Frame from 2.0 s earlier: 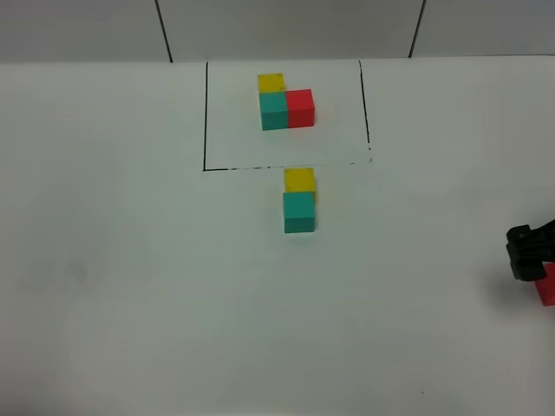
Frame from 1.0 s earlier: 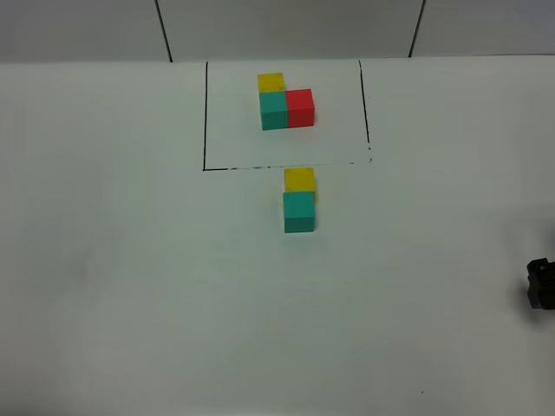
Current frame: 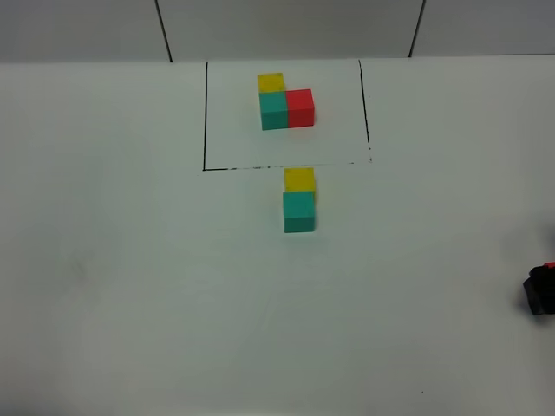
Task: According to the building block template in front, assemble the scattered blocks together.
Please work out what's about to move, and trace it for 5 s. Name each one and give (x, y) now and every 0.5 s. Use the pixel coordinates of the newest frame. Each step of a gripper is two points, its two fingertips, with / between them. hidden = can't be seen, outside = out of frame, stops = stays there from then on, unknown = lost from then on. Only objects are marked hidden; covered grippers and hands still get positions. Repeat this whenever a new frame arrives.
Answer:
red block: (553, 283) hidden (543, 246) (464, 233) (404, 221) (357, 211) (348, 210) (338, 210) (334, 210) (331, 211) (328, 212)
black gripper: (538, 312)/(533, 286) (548, 305)/(549, 276) (544, 269)/(550, 243) (471, 252)/(474, 221) (415, 240)/(414, 208) (370, 227)/(366, 198) (359, 228)/(356, 198) (348, 229)/(346, 198) (344, 230)/(342, 199) (341, 231)/(339, 200) (338, 232)/(336, 201)

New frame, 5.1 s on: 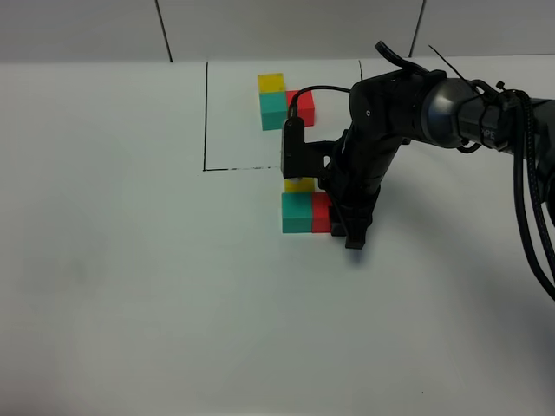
black gripper: (337, 232)/(336, 201) (334, 233)/(333, 202) (334, 233)/(332, 202) (334, 245)/(331, 196) (364, 216)/(360, 180) (449, 192)/(452, 166) (510, 179)/(507, 161) outside outside outside outside

